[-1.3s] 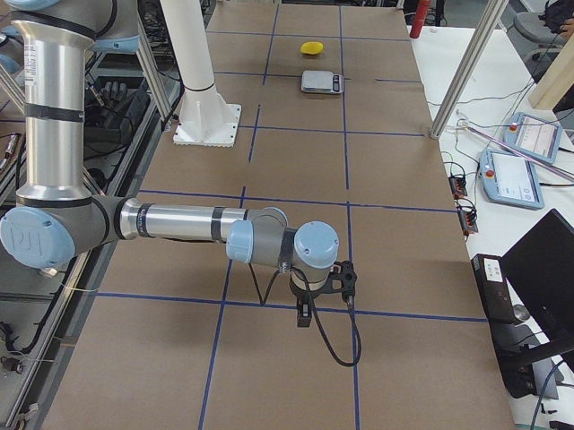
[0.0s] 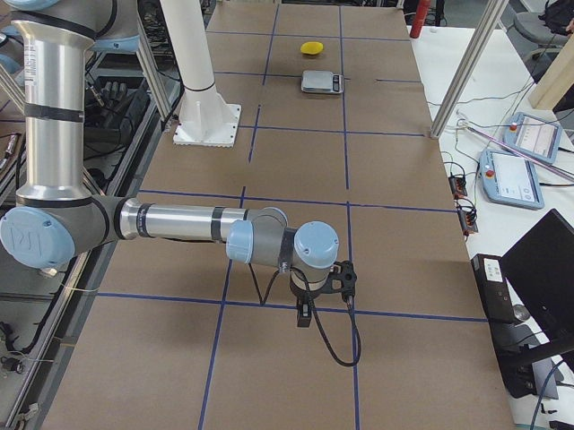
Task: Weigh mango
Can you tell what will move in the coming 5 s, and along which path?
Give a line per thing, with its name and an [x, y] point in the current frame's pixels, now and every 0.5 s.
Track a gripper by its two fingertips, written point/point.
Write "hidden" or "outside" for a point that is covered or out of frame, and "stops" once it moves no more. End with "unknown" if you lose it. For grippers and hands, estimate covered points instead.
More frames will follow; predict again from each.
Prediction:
yellow mango: [311, 48] [311, 48] [311, 48] [311, 48] [313, 47] [318, 43] [323, 38] [326, 46] [325, 64] [325, 67] [324, 71]
right gripper: outside outside [318, 44]/[318, 38] [315, 49]/[315, 42] [313, 51]/[313, 44] [318, 46]/[318, 40] [323, 42]/[323, 36] [326, 50]/[326, 43] [327, 65]/[327, 59] [330, 61]/[330, 54] [332, 56]/[332, 49]

